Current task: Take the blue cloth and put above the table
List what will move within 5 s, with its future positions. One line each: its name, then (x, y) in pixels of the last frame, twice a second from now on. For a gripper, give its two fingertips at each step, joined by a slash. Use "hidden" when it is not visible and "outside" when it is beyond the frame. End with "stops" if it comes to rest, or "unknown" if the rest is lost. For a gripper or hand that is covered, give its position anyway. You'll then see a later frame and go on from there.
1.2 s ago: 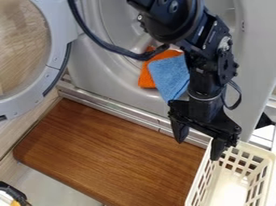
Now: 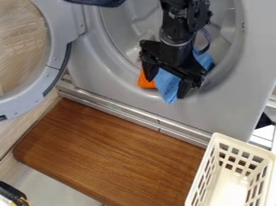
blue cloth: (179, 73) (179, 73) (179, 73) (178, 68) (175, 61) (171, 65) (162, 104) (143, 116) (121, 120) (119, 118) (119, 135)
black robot gripper: (149, 81)/(180, 98) (148, 87)/(178, 102) (152, 96)/(179, 108) (150, 84)/(169, 93) (145, 60)/(157, 66) (140, 52)/(146, 55) (132, 95)/(138, 98) (114, 108)/(120, 112) (90, 114)/(95, 117) (87, 109)/(94, 114) (89, 105)/(104, 115)

